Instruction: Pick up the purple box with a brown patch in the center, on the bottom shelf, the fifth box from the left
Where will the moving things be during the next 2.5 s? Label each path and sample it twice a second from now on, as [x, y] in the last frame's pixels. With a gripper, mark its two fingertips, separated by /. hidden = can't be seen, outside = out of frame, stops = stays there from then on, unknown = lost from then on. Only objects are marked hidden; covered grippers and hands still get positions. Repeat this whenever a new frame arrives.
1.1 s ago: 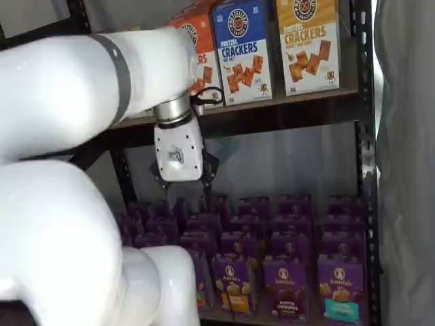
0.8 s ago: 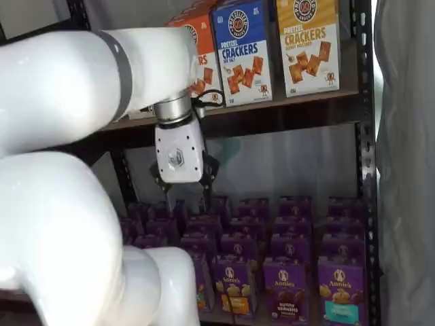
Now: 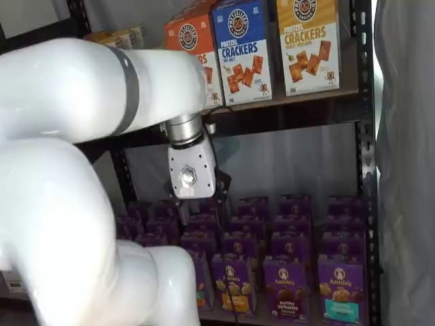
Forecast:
gripper: [188, 219]/[221, 217] [203, 237]/[235, 236] [214, 253]/[244, 254] [223, 267]/[253, 268] [235, 272]/[263, 272] [240, 272]/[268, 272]

